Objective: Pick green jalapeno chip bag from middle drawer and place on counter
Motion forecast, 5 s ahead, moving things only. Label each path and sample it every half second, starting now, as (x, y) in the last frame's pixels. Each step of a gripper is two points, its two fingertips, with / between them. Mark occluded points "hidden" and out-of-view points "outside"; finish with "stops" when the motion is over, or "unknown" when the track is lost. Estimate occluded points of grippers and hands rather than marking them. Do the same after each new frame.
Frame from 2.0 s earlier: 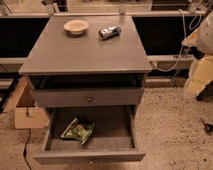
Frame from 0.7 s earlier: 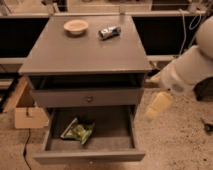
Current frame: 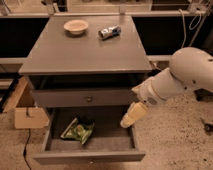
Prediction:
robot gripper with yellow fingers: (123, 125)/(132, 90) (119, 128)/(129, 93) (109, 134)/(119, 103) (94, 141)/(105, 116) (83, 142)/(93, 121) (78, 141)/(88, 120) (76, 141)/(86, 120) (72, 139)/(81, 121) (73, 138)/(80, 124) (76, 136)/(80, 126) (80, 132)/(82, 126)

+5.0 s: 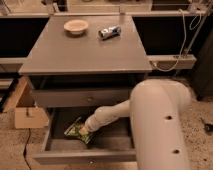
green jalapeno chip bag: (80, 131) (80, 133) (79, 134) (85, 130) (87, 128) (90, 114) (93, 92) (92, 64) (89, 40) (87, 39) (87, 42)
robot gripper with yellow fingers: (80, 132)/(82, 126) (80, 134)/(82, 126) (78, 136)/(82, 126) (84, 132)/(88, 122) (87, 130)/(90, 121) (90, 118)/(93, 106) (93, 96)/(96, 83) (92, 67)/(97, 54) (89, 42)/(95, 30) (86, 40)/(93, 29) (86, 42)/(92, 33)

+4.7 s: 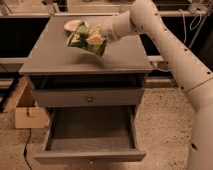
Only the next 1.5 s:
green jalapeno chip bag: (87, 39) (87, 43) (88, 45) (89, 45)
robot gripper with yellow fingers: (86, 40)/(92, 30) (86, 43)/(92, 34) (86, 48)/(93, 37) (88, 52)/(98, 31)

